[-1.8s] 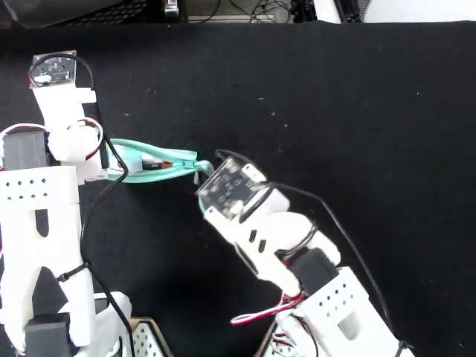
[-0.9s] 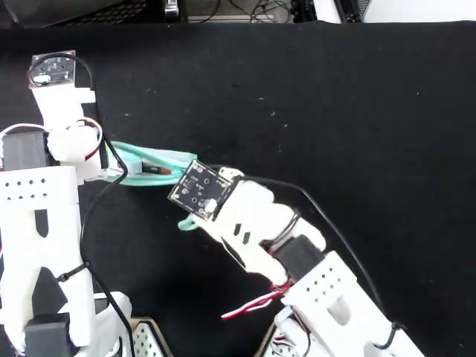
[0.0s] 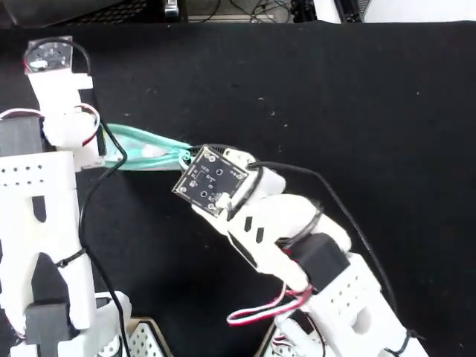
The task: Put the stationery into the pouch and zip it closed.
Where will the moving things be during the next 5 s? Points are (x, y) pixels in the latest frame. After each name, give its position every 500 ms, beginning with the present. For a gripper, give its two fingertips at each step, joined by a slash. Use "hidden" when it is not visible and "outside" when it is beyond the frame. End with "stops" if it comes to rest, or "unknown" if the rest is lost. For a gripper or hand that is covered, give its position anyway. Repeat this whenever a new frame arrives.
translucent teal zipper pouch: (135, 152) (144, 152) (161, 166) (170, 176) (165, 176) (164, 175) (167, 171) (170, 171) (167, 176) (160, 184) (161, 185)
left gripper: (106, 134)/(103, 128) (109, 112)/(102, 103) (127, 120)/(103, 120) (127, 135)/(92, 141) (123, 178)/(83, 189) (174, 210)/(126, 190) (172, 193)/(121, 172) (170, 182)/(126, 158) (174, 199)/(125, 181) (155, 202)/(99, 196) (154, 198)/(115, 194)
right gripper: (186, 158)/(189, 150) (185, 155)/(188, 147) (178, 158)/(181, 151) (170, 163)/(173, 156) (156, 163)/(158, 156) (152, 161)/(155, 154) (163, 153)/(166, 147) (176, 158)/(178, 152) (173, 163)/(176, 156) (170, 178)/(173, 171) (171, 179)/(174, 172)

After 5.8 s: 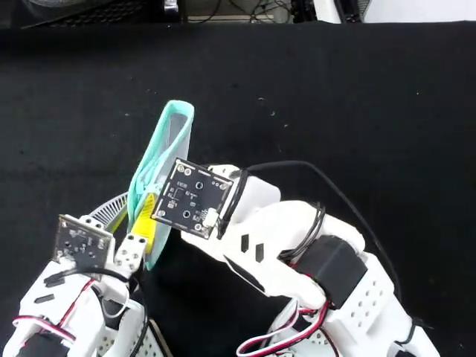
right gripper: (171, 180)/(174, 173) (173, 182)/(175, 175) (174, 183)/(177, 176) (174, 189)/(178, 177) (168, 197)/(176, 178) (162, 199)/(170, 178) (159, 199)/(169, 176) (156, 198)/(168, 174) (144, 191)/(151, 176) (155, 179)/(161, 168) (159, 176)/(163, 167)

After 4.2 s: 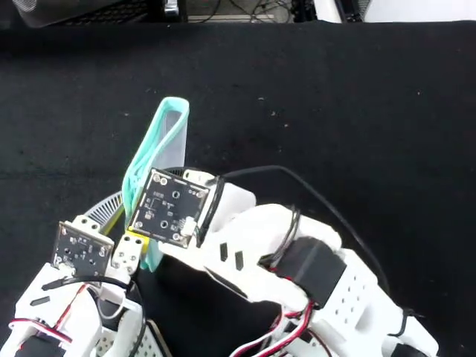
translucent teal zipper pouch: (158, 184) (162, 184) (160, 186) (159, 187) (160, 186) (161, 186) (163, 186) (164, 186) (167, 185) (162, 186) (125, 176)
left gripper: (145, 194)/(136, 190) (149, 192)/(141, 190) (146, 197)/(137, 193) (145, 199)/(136, 195) (146, 198)/(138, 194) (147, 196)/(139, 193) (150, 197)/(142, 193) (152, 198)/(145, 193) (152, 198)/(145, 193) (150, 197)/(143, 193) (120, 172)/(112, 169)
right gripper: (140, 186)/(147, 173) (164, 174)/(170, 165) (155, 177)/(159, 168) (148, 176)/(153, 168) (146, 170)/(151, 162) (144, 164)/(150, 155) (161, 141)/(168, 131) (177, 122)/(185, 110) (203, 83)/(210, 74) (190, 119)/(220, 83) (237, 159)/(257, 134)

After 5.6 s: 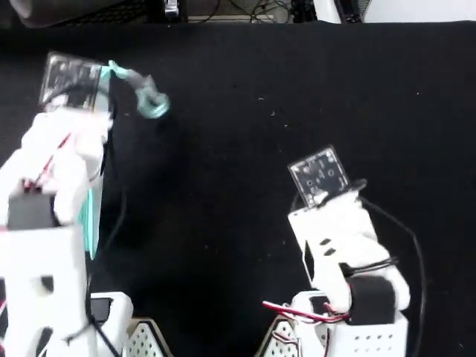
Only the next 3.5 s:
translucent teal zipper pouch: (80, 164) (143, 184) (184, 230) stops
left gripper: (83, 141)/(76, 140) (183, 171)/(178, 165) (242, 155)/(222, 145) (125, 201)/(106, 199) (118, 230)/(104, 227) (122, 231)/(110, 229) stops
right gripper: (294, 207)/(300, 195) (306, 216)/(312, 208) (304, 219)/(310, 212) (297, 220)/(303, 213) (302, 227)/(308, 221) stops

